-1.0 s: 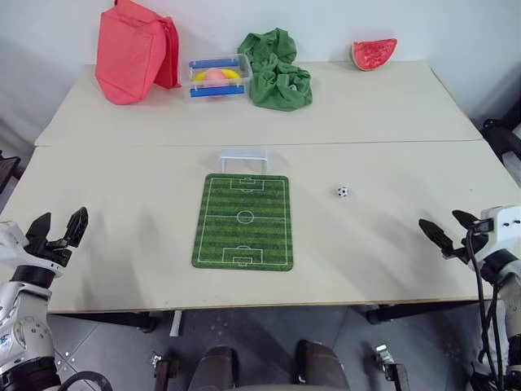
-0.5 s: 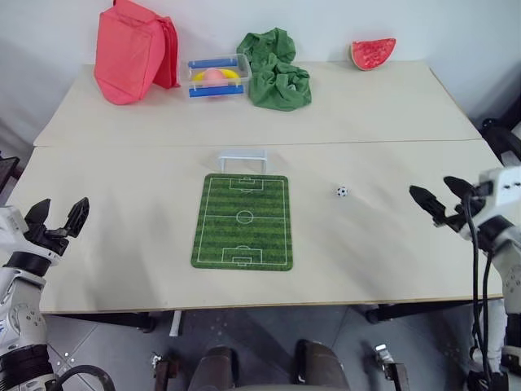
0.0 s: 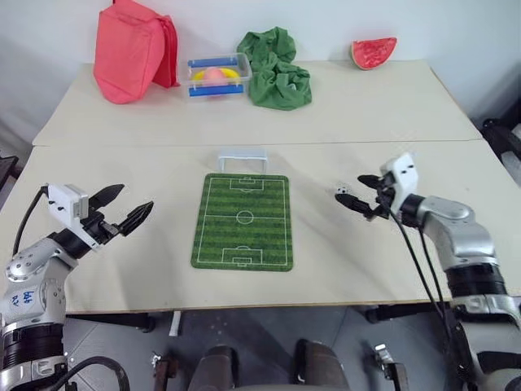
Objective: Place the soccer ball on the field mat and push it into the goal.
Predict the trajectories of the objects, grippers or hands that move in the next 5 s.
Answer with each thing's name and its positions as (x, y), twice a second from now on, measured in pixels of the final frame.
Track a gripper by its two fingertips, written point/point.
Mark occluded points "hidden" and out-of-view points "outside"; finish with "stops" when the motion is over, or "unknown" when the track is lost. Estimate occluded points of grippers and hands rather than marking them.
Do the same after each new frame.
small black-and-white soccer ball: (343, 191) (335, 190) (328, 185) (246, 235) (230, 254) (230, 255) (232, 256) (234, 264) (237, 258) (239, 259) (237, 227)
left gripper: (125, 185)/(153, 202) (129, 183)/(158, 201) (128, 193)/(156, 212) (160, 222)/(180, 248) (151, 235)/(169, 265) (146, 232)/(165, 263) (146, 226)/(166, 256) (145, 222)/(164, 251) (145, 216)/(166, 246) (147, 219)/(168, 248) (147, 213)/(167, 242)
right gripper: (335, 195)/(357, 178) (327, 198)/(338, 187) (322, 191)/(329, 183) (245, 243)/(247, 228) (230, 261)/(231, 248) (230, 262)/(232, 248) (232, 263)/(233, 248) (232, 271)/(230, 248) (233, 265)/(230, 241) (239, 257)/(238, 253) (248, 232)/(247, 228)

